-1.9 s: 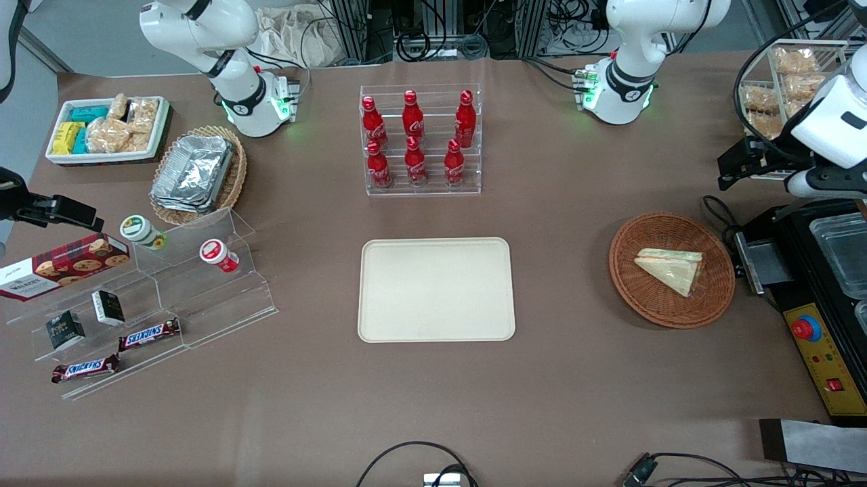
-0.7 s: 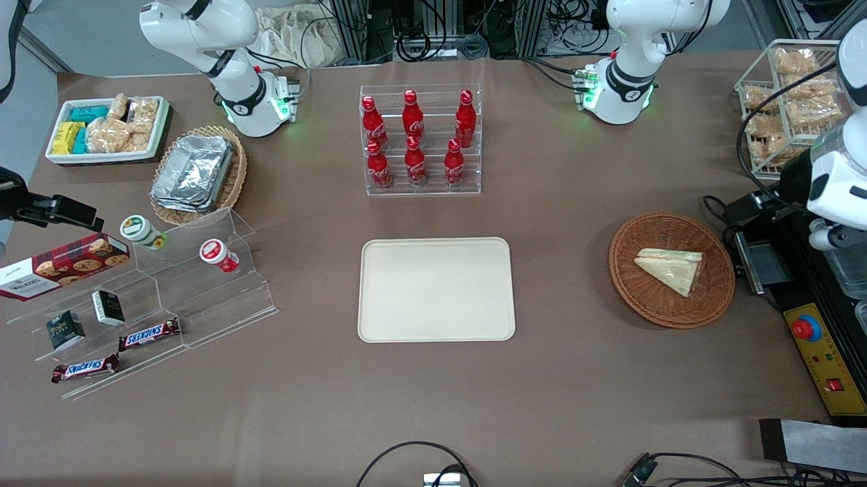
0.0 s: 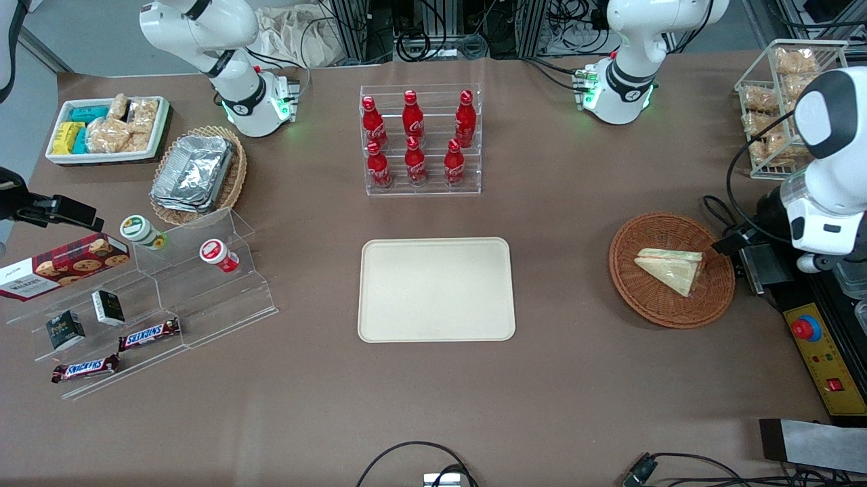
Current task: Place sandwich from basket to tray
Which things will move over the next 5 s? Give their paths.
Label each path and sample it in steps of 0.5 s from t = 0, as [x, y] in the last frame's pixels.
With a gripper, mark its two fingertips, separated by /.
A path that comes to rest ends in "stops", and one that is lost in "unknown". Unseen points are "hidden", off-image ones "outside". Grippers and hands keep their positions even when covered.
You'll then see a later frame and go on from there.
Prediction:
triangular wrapped sandwich: [673, 269] [673, 269] [673, 269] [673, 269] [673, 269] [673, 269] [673, 269] [675, 268] [686, 253] [671, 242] [641, 234]
gripper: [717, 248]/[750, 223] [697, 258]/[723, 232] [691, 264]/[713, 239] [688, 269]/[708, 244] [685, 273]/[704, 249] [681, 276]/[699, 253] [682, 271]/[689, 263] [687, 270]/[691, 265] [702, 253]/[707, 249] [695, 240]/[701, 238] [651, 235]/[658, 233]

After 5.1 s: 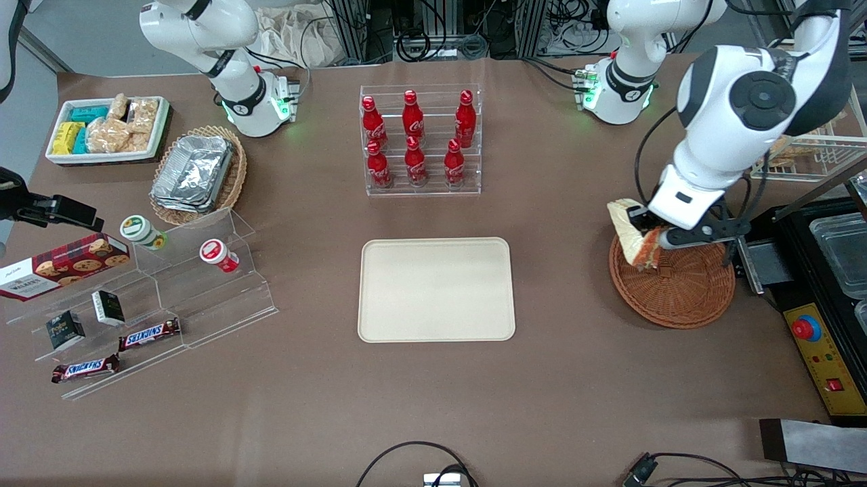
triangular wrapped sandwich: [635, 233] [595, 231] [554, 237] [522, 242] [498, 251] hidden hidden hidden hidden hidden hidden
gripper: [644, 233]/[652, 232] [598, 226]/[607, 226] [554, 228]/[565, 229] [521, 233]/[531, 235] [495, 249]/[505, 250] [486, 258]/[495, 258] [483, 266]/[492, 267] [479, 276]/[488, 277] [479, 279]/[488, 280] [471, 279]/[495, 279] [471, 282]/[499, 282]

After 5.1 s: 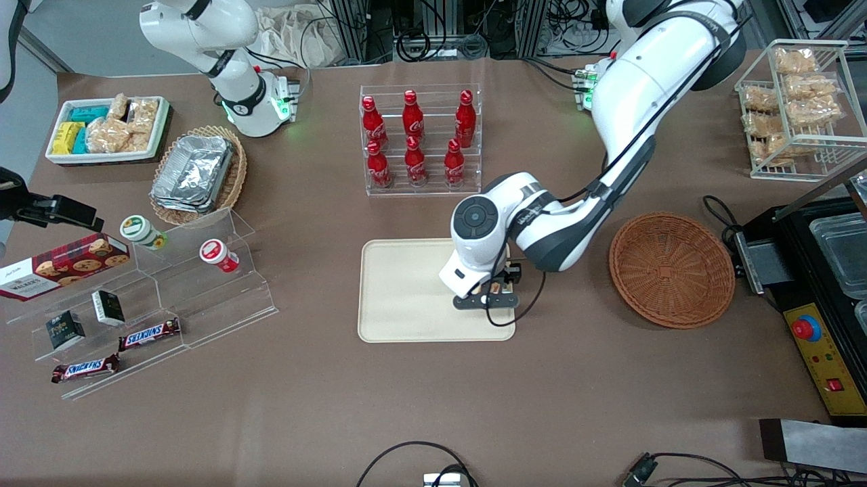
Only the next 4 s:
gripper: [474, 286]/[503, 285] [496, 299]/[528, 294] [567, 316]/[603, 302] [578, 316]/[619, 294] [631, 311]/[674, 289] [692, 290]/[742, 273] [743, 248]/[801, 236] [773, 207]/[837, 197] [770, 179]/[834, 175]

